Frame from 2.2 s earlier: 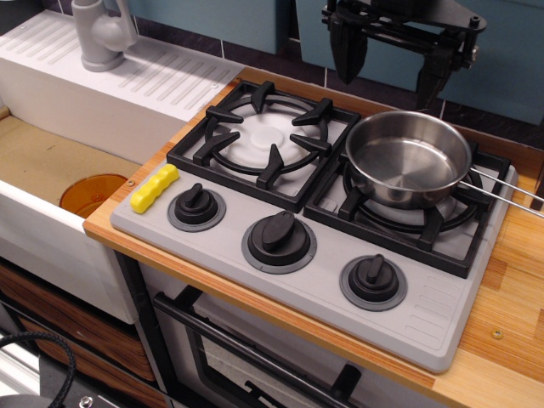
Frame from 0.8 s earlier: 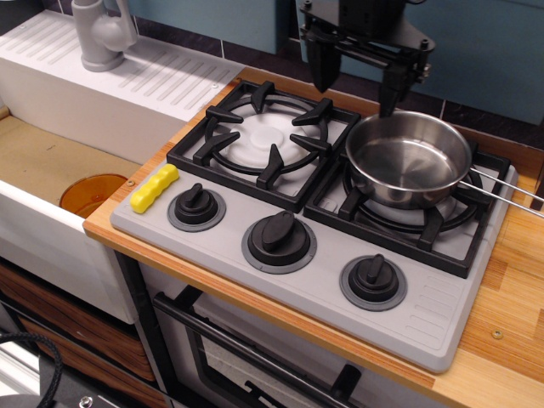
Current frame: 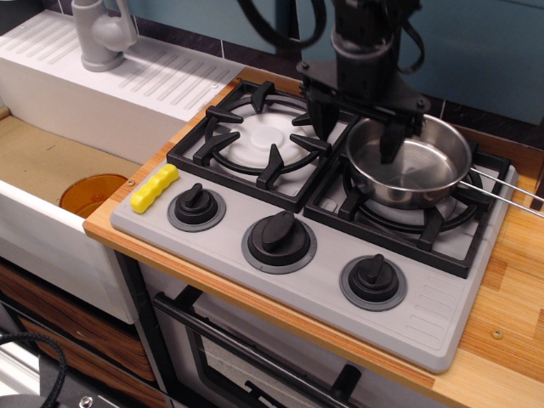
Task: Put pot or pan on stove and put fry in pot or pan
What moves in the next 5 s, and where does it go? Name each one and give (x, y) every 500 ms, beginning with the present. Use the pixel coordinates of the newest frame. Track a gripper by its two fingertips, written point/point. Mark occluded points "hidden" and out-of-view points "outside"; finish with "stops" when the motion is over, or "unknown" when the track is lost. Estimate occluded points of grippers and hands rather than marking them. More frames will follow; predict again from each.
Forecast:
steel pot with wire handle: (410, 160) (411, 160) (421, 167) (432, 190) (435, 153) (421, 100) (353, 60) (318, 56) (292, 72) (286, 86) (279, 100)
black robot gripper: (324, 140)/(386, 162) (334, 158)/(393, 178) (345, 170)/(383, 182) (357, 182)/(374, 188) (362, 140)/(377, 146) (352, 86)/(367, 91) (293, 45)/(306, 51) (260, 40)/(272, 48) (237, 65)/(249, 73) (229, 74)/(251, 84) (221, 82)/(253, 94)

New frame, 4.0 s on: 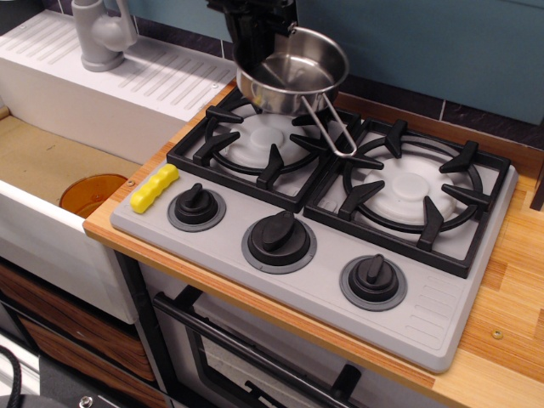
steel pot with wire handle: (292, 72) (286, 86) (279, 100) (272, 114) stops
black robot gripper: (237, 65)/(249, 73) (229, 74)/(251, 84) (221, 82)/(253, 94) (213, 91)/(255, 105) (207, 73)/(252, 88) (202, 48)/(249, 64) (148, 23)/(198, 47) (92, 53)/(144, 84) (94, 107)/(146, 136) (110, 140)/(160, 167) (118, 167)/(165, 192)

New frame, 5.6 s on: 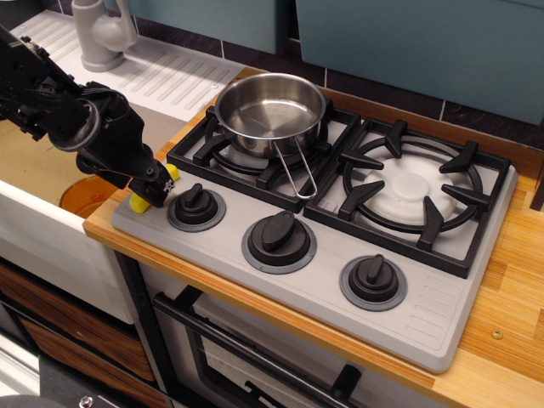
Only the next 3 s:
yellow crinkle fry: (154, 188) (149, 192) (133, 163) (118, 85) (172, 34) (213, 34) (246, 45)
black robot gripper: (122, 188)/(158, 207) (127, 195)/(152, 208) (116, 168)/(134, 178) (99, 89)/(119, 99) (155, 37)/(175, 45) (196, 39)/(216, 47) (229, 51)/(249, 59)

